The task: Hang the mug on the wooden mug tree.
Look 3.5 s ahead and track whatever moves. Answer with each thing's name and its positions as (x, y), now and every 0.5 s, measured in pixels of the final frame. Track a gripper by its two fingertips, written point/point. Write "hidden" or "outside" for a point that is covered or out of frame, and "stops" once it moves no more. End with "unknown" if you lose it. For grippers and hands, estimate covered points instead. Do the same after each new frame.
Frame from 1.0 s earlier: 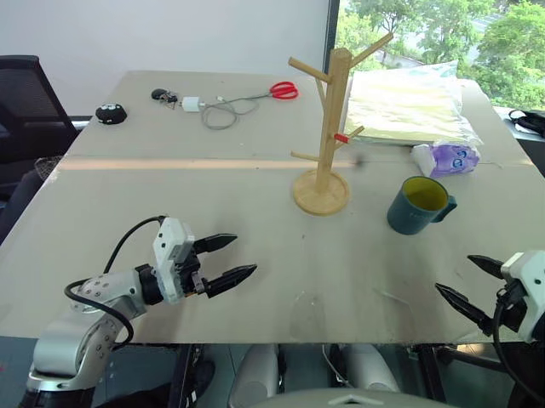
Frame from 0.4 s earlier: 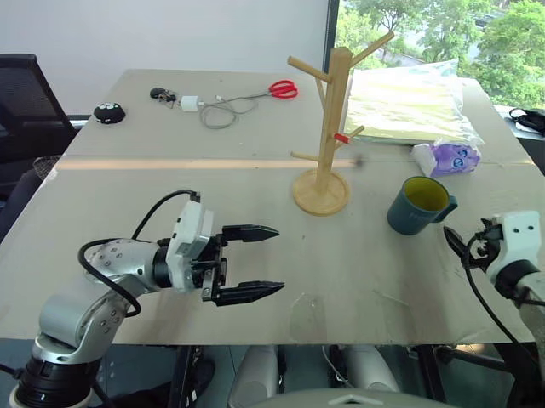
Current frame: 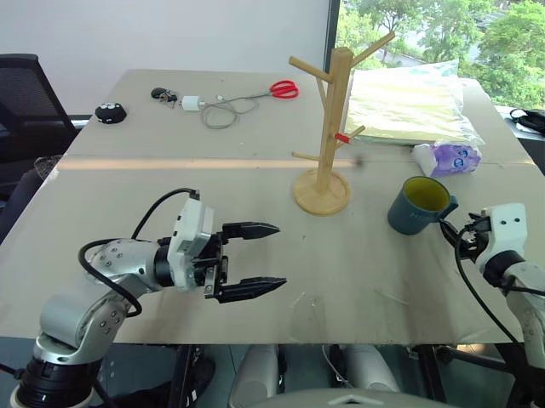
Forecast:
teal mug with yellow interior: (420, 205) (418, 204) (420, 201) (384, 184) (346, 178) (316, 155) (323, 165) (324, 173)
left gripper: (280, 229)/(287, 280) (278, 232)/(286, 282) (269, 223)/(281, 271) (229, 208)/(243, 251) (215, 212)/(225, 257) (193, 223)/(204, 266) (206, 227)/(223, 262) (214, 232)/(236, 259)
right gripper: (444, 218)/(439, 221) (434, 209)/(429, 215) (432, 202)/(427, 209) (396, 177)/(392, 184) (360, 167)/(356, 174) (330, 145)/(326, 152) (381, 181)/(369, 197) (439, 230)/(414, 262)

